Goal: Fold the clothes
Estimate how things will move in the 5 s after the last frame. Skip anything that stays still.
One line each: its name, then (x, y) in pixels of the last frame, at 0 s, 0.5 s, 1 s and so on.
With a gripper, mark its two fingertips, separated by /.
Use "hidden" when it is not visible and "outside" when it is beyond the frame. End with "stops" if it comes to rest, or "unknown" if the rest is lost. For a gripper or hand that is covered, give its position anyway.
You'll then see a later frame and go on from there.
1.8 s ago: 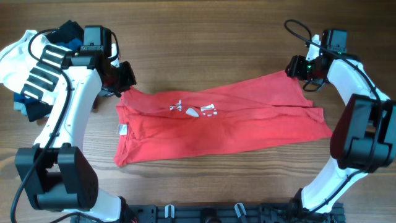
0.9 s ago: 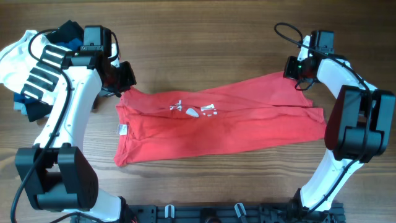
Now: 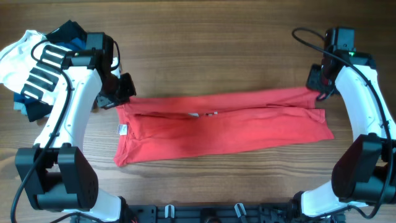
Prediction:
red t-shirt: (219, 125) (219, 129) (219, 130) (219, 130) (219, 129) (219, 129) (221, 129) (228, 129) (229, 130) (218, 130) (216, 129)
robot's left gripper: (127, 101)/(127, 101) (129, 115)/(129, 115) (129, 119)/(129, 119) (125, 127)/(133, 124) (148, 115)/(155, 113) (150, 116)/(158, 114) (150, 115)/(158, 113) (150, 114)/(158, 112) (146, 112)/(157, 109) stops
robot's right gripper: (323, 88)/(323, 88) (332, 112)/(332, 112) (334, 118)/(337, 119) (325, 116)/(343, 122) (310, 118)/(335, 130) (302, 122)/(327, 134) (311, 125)/(312, 125) (345, 115)/(345, 116) (294, 107)/(295, 107) (246, 112)/(247, 112) (227, 121)/(244, 116)

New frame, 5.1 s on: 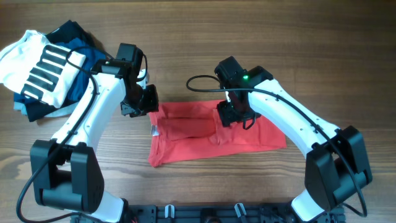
red t-shirt: (216, 129) (216, 129) (216, 129) (217, 129) (185, 121) (165, 115) (188, 120) (191, 121) stops
robot's left gripper: (146, 112)/(157, 109) (142, 117)/(160, 112) (148, 136)/(167, 131) (165, 135)/(166, 135) (132, 115)/(132, 114) (123, 96)/(123, 96) (195, 114)/(195, 114) (203, 109)/(207, 109) (188, 94)/(203, 94) (139, 85)/(153, 79) (148, 97)/(161, 91)
robot's right gripper: (225, 122)/(244, 116) (227, 118)/(247, 113) (233, 109)/(254, 105) (233, 109)/(254, 105) (238, 109)/(259, 106) (269, 99)/(292, 101) (273, 99)/(296, 101) (272, 100)/(295, 102) (269, 100)/(291, 101) (213, 99)/(232, 90) (187, 114)/(202, 101)

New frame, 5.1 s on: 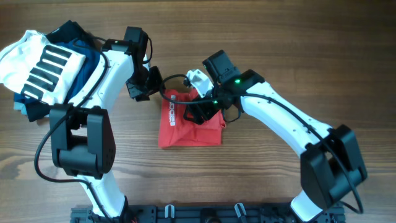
robot's left gripper: (149, 97)/(162, 91) (149, 97)/(163, 91) (149, 98)/(163, 92) (149, 98)/(163, 92) (149, 98)/(163, 92) (149, 98)/(163, 93) (150, 92)/(164, 87) (158, 81)/(174, 78) (158, 102)/(173, 99) (150, 122)/(162, 120) (149, 133)/(158, 131)
robot's right gripper: (186, 116)/(200, 104) (215, 126)/(217, 125) (217, 116)/(228, 110) (196, 93)/(205, 88) (189, 111)/(198, 106) (219, 136)/(227, 131) (220, 121)/(229, 117) (205, 123)/(215, 119) (200, 137)/(210, 133) (205, 140)/(214, 136) (208, 121)/(218, 116)

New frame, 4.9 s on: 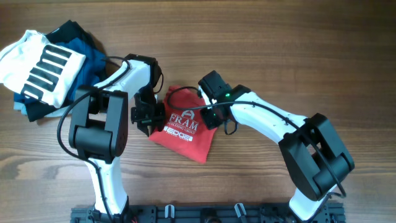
red t-shirt: (186, 123) (187, 123) (187, 123) (187, 123) (187, 124) (157, 93) (108, 52) (57, 47) (48, 61) (42, 60) (45, 62)
robot's left gripper: (149, 134)/(158, 133) (131, 119)/(155, 113) (154, 94)/(179, 93) (166, 102)/(187, 101) (186, 106)/(187, 106) (158, 79)/(158, 79) (95, 36)/(96, 36) (26, 35)/(27, 35) outside/(10, 50) outside (21, 40)/(39, 21)
robot's right gripper: (206, 121)/(216, 117) (213, 104)/(224, 98) (222, 102)/(234, 95) (222, 102)/(234, 95) (222, 102)/(235, 96) (224, 102)/(236, 96) (225, 103)/(237, 97) (225, 104)/(237, 98) stops

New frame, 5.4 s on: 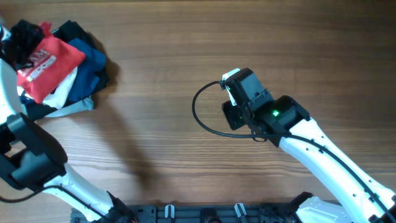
red t-shirt: (47, 63) (35, 62) stops
robot's left gripper: (18, 47)/(34, 28) outside outside/(9, 22) (108, 45)/(137, 37) (157, 73)/(158, 73) (149, 87)/(149, 87) (139, 98)/(139, 98) (112, 117)/(148, 118) (112, 124)/(148, 124) stops
robot's right gripper: (228, 109)/(240, 103) (228, 109)/(241, 103) (220, 93)/(244, 87) (245, 66)/(275, 65) (282, 85)/(283, 86) (284, 96)/(284, 96) (296, 114)/(297, 114) (284, 131)/(318, 130) (284, 132)/(317, 131) (286, 119)/(323, 115) (279, 121)/(316, 110)

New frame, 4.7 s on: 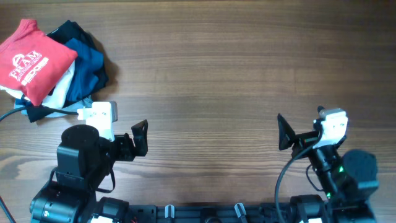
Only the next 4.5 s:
robot's left gripper: (112, 124)/(149, 124) (112, 124)/(149, 124) (112, 124)/(149, 124) (112, 124)/(149, 124) (112, 124)/(149, 124) (112, 124)/(149, 124) (87, 137)/(124, 129) (99, 125)/(131, 122) (102, 120)/(136, 120) (103, 120)/(136, 120)
robot's right gripper: (280, 115)/(317, 107) (276, 117)/(313, 107) (268, 120)/(301, 111) stops

